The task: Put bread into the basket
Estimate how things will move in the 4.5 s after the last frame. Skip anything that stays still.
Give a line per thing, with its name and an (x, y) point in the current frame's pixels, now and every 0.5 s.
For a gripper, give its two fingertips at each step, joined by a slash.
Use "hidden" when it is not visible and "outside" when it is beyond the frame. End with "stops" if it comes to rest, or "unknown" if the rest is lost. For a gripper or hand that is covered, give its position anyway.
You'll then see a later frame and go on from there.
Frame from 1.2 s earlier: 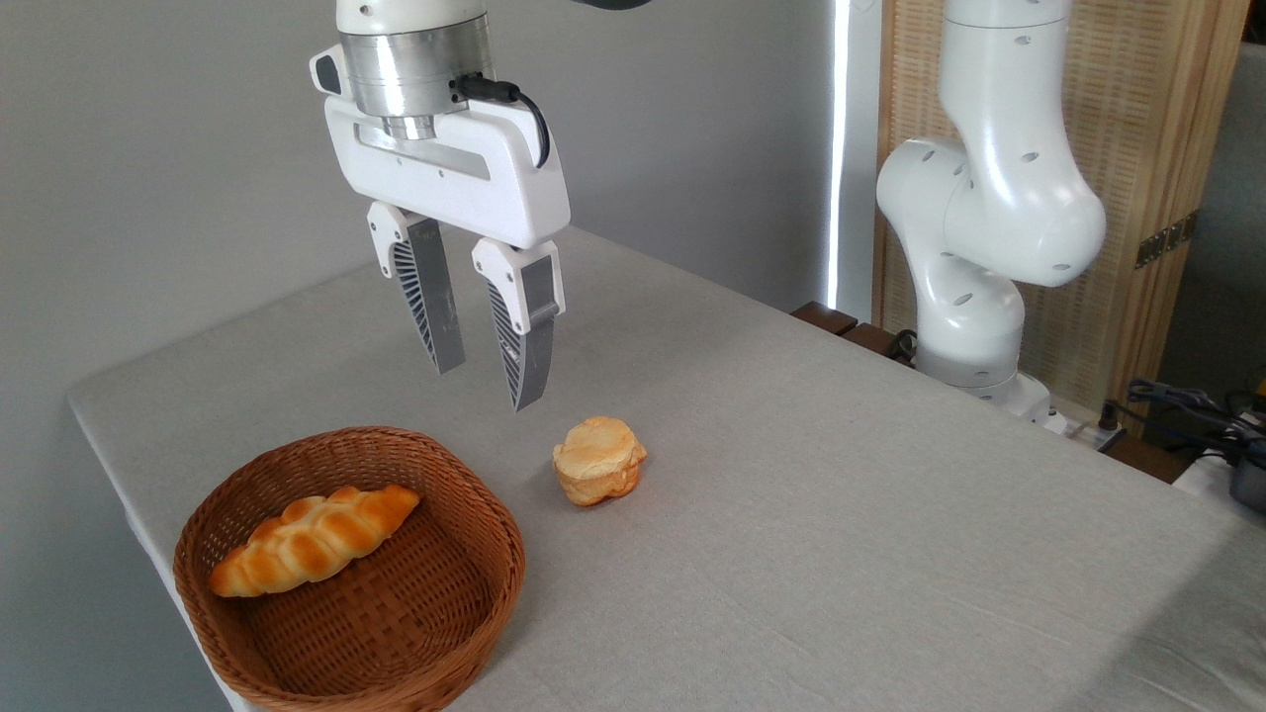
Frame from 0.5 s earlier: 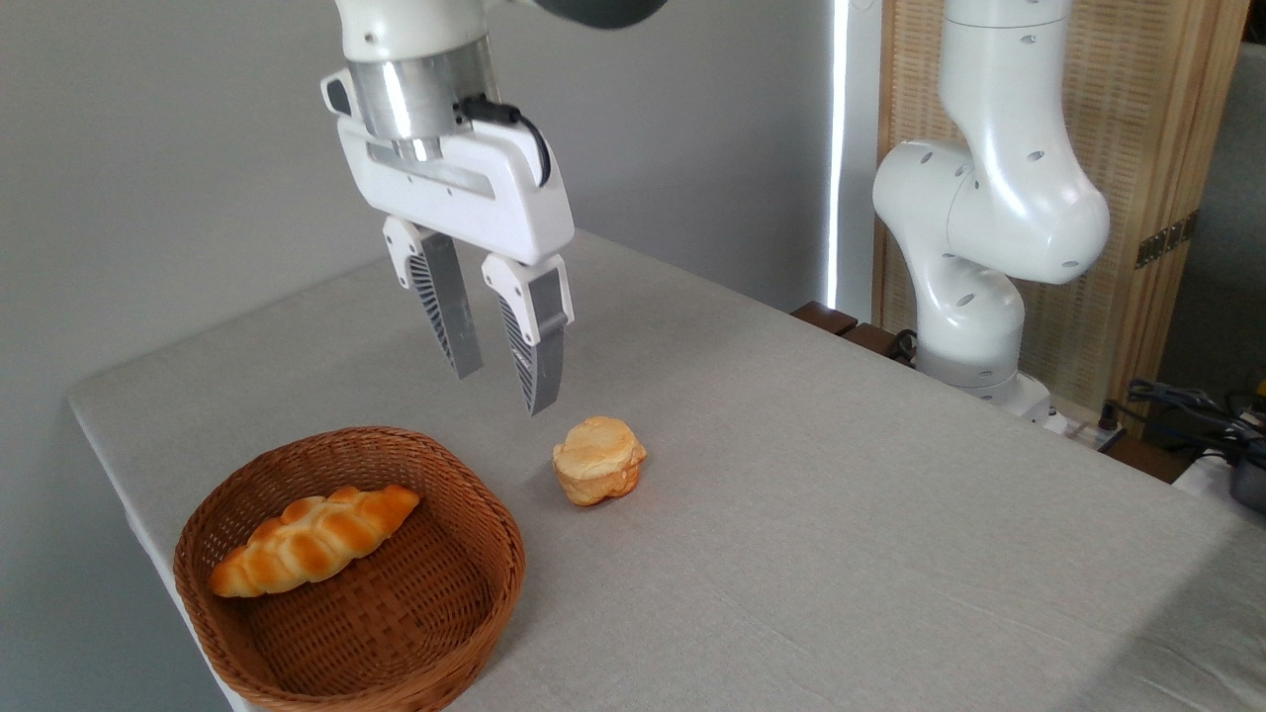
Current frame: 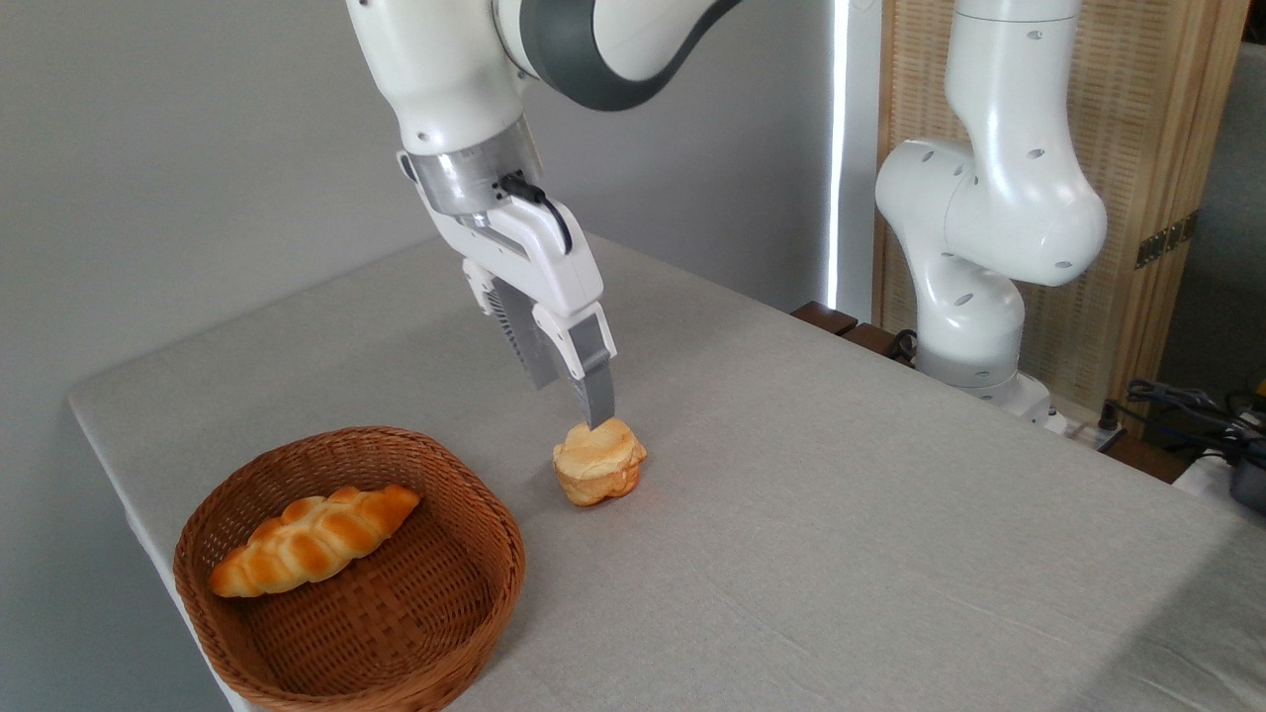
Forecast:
round golden bread puff: (599, 461) (599, 461) (598, 461) (593, 459) (584, 455) (535, 447) (443, 454) (406, 510) (417, 557) (421, 554)
robot gripper with gray fingers: (546, 384)/(601, 423) (559, 408)/(607, 445) (572, 432)/(614, 466) (576, 445)/(612, 477) (566, 440)/(601, 472) (517, 432)/(553, 465) (422, 429)/(466, 471) (375, 433)/(426, 490) (420, 423)/(474, 479) (489, 413)/(548, 463)

